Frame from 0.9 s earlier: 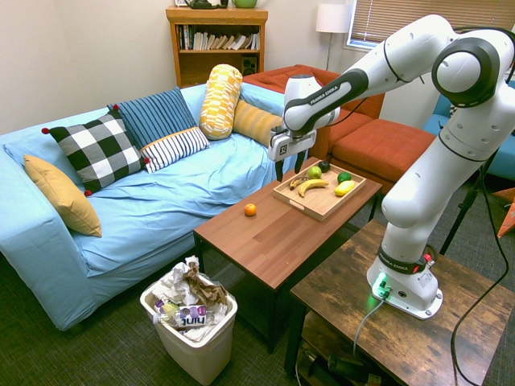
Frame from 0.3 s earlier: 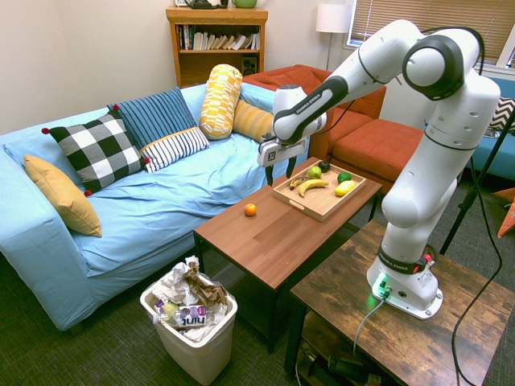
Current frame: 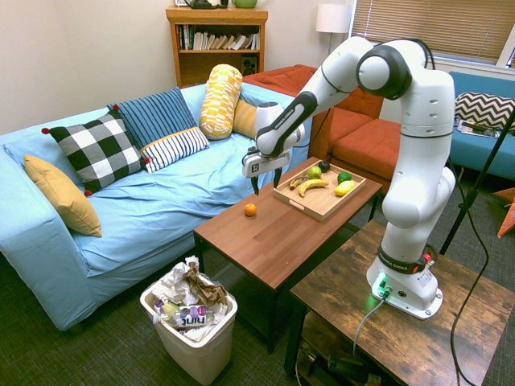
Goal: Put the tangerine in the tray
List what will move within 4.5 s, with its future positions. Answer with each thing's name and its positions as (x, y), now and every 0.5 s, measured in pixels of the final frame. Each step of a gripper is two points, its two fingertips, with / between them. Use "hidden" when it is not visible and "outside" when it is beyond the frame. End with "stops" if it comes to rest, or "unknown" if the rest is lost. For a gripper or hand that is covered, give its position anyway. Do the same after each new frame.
orange tangerine: (250, 210) (250, 210) (250, 210) (250, 210) (254, 205) (267, 189) (288, 174) (314, 181) (321, 191) (321, 196)
robot gripper: (257, 195)/(275, 187) (247, 202)/(265, 196) (242, 209)/(260, 202) (241, 212)/(257, 206) (246, 208)/(259, 202) (261, 191)/(272, 186) (283, 176)/(293, 172) (309, 182)/(319, 179) (316, 192)/(325, 190) (316, 198)/(326, 195)

